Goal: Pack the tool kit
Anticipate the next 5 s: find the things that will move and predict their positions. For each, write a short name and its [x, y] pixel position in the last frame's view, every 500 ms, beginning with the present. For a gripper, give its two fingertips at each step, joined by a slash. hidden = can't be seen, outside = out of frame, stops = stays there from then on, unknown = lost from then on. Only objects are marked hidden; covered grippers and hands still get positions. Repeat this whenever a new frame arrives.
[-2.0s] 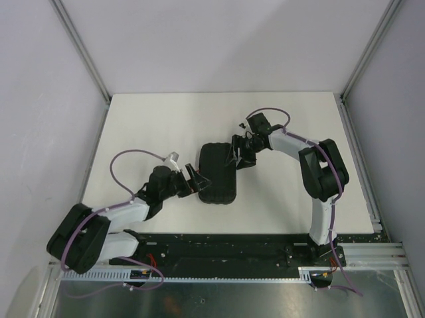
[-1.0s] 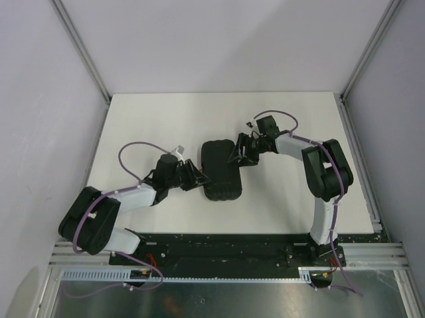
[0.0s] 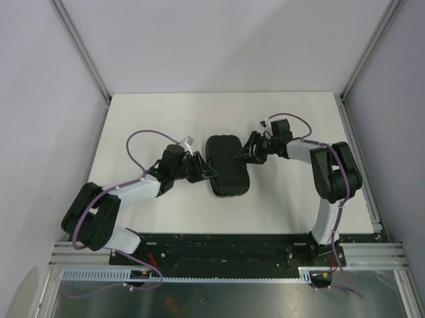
robot's left gripper: [212, 175]/[217, 173] [207, 168]/[219, 165] [185, 160]/[200, 152] [192, 174]/[202, 166] [195, 175]/[196, 172] [195, 171]/[196, 169] [201, 167]/[202, 166] [190, 172]/[193, 169] [189, 173]/[189, 173] [193, 169]/[193, 169] [193, 170]/[197, 165]
robot's right gripper: [236, 157]/[243, 162] [236, 158]/[243, 162] [232, 158]/[247, 161] [231, 158]/[245, 160] [228, 157]/[241, 159] [227, 153]/[239, 155] stops

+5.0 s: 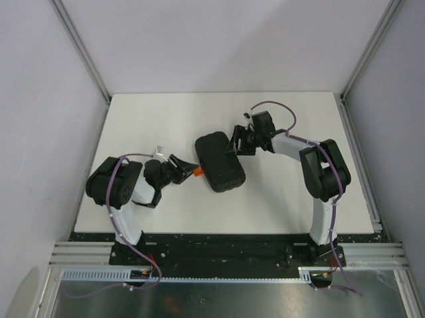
robot's left gripper: [193, 170]/[197, 165] [194, 168]/[198, 164] [204, 161]/[206, 157] [195, 172]/[201, 164] [195, 169]/[202, 161] [195, 169]/[200, 162] [195, 168]/[200, 161] [195, 168]/[200, 162] [197, 166]/[202, 159] [202, 161]/[206, 155] [203, 162]/[208, 155]

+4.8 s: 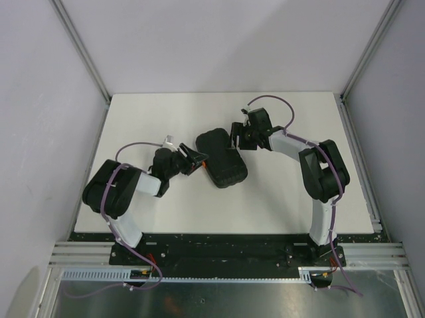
robot's right gripper: [227, 149]/[239, 149] [227, 148]/[239, 149] [226, 147]/[238, 147] [225, 148]/[238, 146] [225, 148]/[237, 146] [225, 148]/[236, 147] [223, 148]/[235, 147] [223, 148]/[234, 147] [223, 148]/[234, 147] [222, 147]/[233, 146] [219, 147]/[230, 146]

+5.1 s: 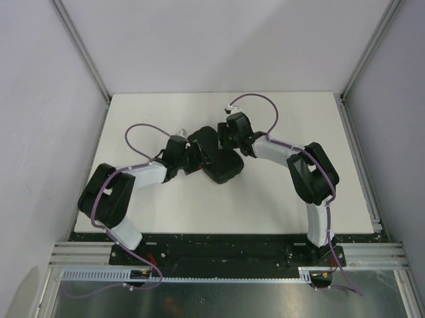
black tool case with orange latch: [215, 155] [211, 156] [211, 156] [209, 158] stops
robot's left gripper: [201, 166]/[212, 160] [194, 165]/[206, 155] [196, 165]/[202, 159] [193, 168]/[201, 160] [189, 168]/[194, 162] [190, 166]/[191, 166] [189, 169]/[192, 166] [190, 169]/[190, 168] stops
robot's right gripper: [218, 146]/[229, 145] [214, 147]/[225, 146] [214, 147]/[224, 146] [213, 148]/[223, 148] [211, 149]/[221, 148] stops

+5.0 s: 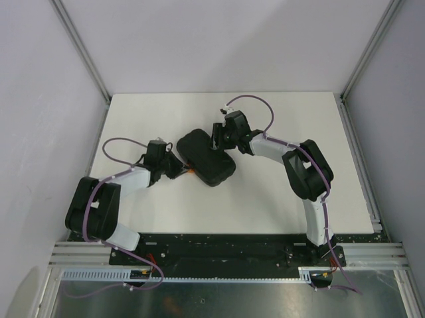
black tool case with orange latch: [206, 158] [205, 158] [205, 156] [204, 156] [202, 156] [199, 157] [198, 158] [198, 158] [196, 160] [197, 165] [198, 170]
robot's left gripper: [189, 168]/[189, 168] [188, 166]/[188, 166] [188, 165]/[188, 165] [188, 164]/[188, 164] [186, 162]/[186, 162] [181, 166]/[181, 166] [179, 167]/[182, 165] [181, 160]/[194, 151] [168, 163]/[182, 151] [169, 165]/[182, 153] [177, 156]/[182, 152]
robot's right gripper: [210, 150]/[220, 149] [209, 150]/[218, 149] [209, 149]/[218, 149] [209, 148]/[218, 148] [207, 148]/[216, 147] [203, 150]/[215, 149] [202, 151]/[213, 149] [200, 151]/[211, 150] [198, 152]/[209, 150] [199, 158]/[211, 156] [203, 161]/[212, 162]

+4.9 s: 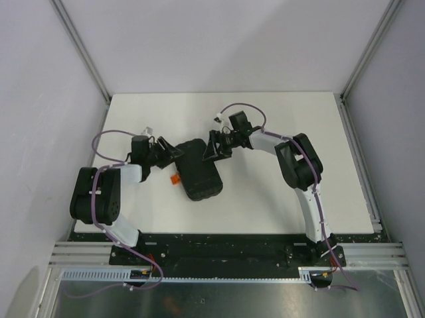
black tool case with orange latch: [198, 170] [198, 172] [198, 175] [198, 182] [202, 187] [209, 191] [210, 184] [209, 179] [209, 178] [202, 179] [192, 180]
robot's left gripper: [177, 158]/[183, 153] [178, 156]/[182, 153] [174, 159]/[188, 151] [167, 190]/[181, 180] [180, 202]/[192, 194] [192, 204]/[206, 196] [193, 192]/[202, 187] [202, 170]/[210, 167] [199, 161]/[215, 154] [171, 180]/[187, 169] [169, 167]/[184, 157]
robot's right gripper: [202, 160]/[211, 161] [204, 163]/[212, 164] [204, 164]/[215, 165] [204, 166]/[214, 166] [208, 182]/[218, 181] [214, 183]/[224, 183] [216, 176]/[225, 178] [221, 167]/[228, 170] [220, 169]/[230, 173] [213, 171]/[226, 174] [201, 172]/[212, 174]

